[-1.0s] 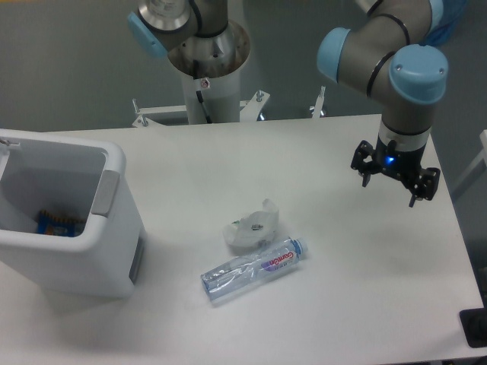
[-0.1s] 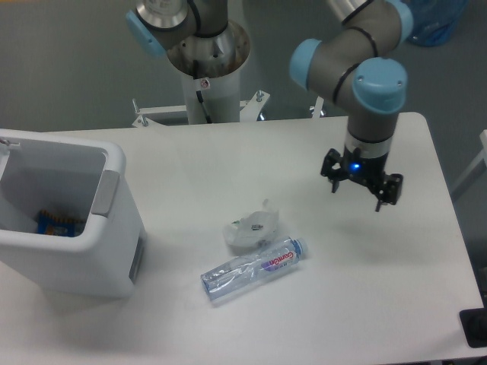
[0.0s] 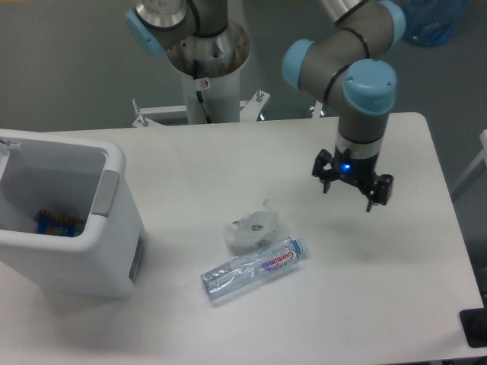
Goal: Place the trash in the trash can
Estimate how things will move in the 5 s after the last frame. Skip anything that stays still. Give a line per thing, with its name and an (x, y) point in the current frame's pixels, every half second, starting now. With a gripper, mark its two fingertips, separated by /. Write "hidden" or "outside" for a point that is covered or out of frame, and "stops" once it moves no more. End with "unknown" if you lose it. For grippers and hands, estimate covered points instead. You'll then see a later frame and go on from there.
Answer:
crumpled white plastic wrapper: (253, 228) (253, 228) (253, 228) (243, 233) (238, 233) (206, 236) (136, 212) (68, 193) (72, 213) (74, 221) (74, 221)
gripper: (370, 207)/(329, 191) (311, 222)/(274, 203) (275, 225)/(249, 208) (265, 219)/(265, 219) (262, 223)/(262, 223) (236, 229)/(236, 229) (178, 195)/(178, 195) (78, 169)/(78, 169) (89, 181)/(39, 145) (202, 230)/(149, 205) (250, 271)/(202, 249)

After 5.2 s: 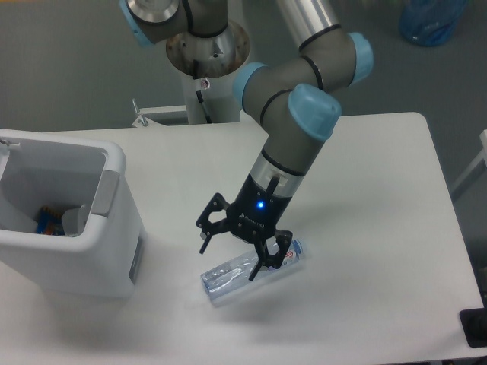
clear plastic bottle: (253, 268) (253, 268) (253, 268) (253, 268) (256, 268) (260, 268) (256, 281) (231, 291) (154, 252) (75, 205) (68, 213)
gripper: (247, 279)/(203, 254) (247, 282)/(210, 257) (231, 292)/(199, 267) (229, 301)/(199, 275) (227, 309)/(200, 285) (227, 303)/(213, 290) (237, 316)/(224, 308) (205, 335)/(186, 325) (157, 275)/(135, 258) (1, 183)/outside outside

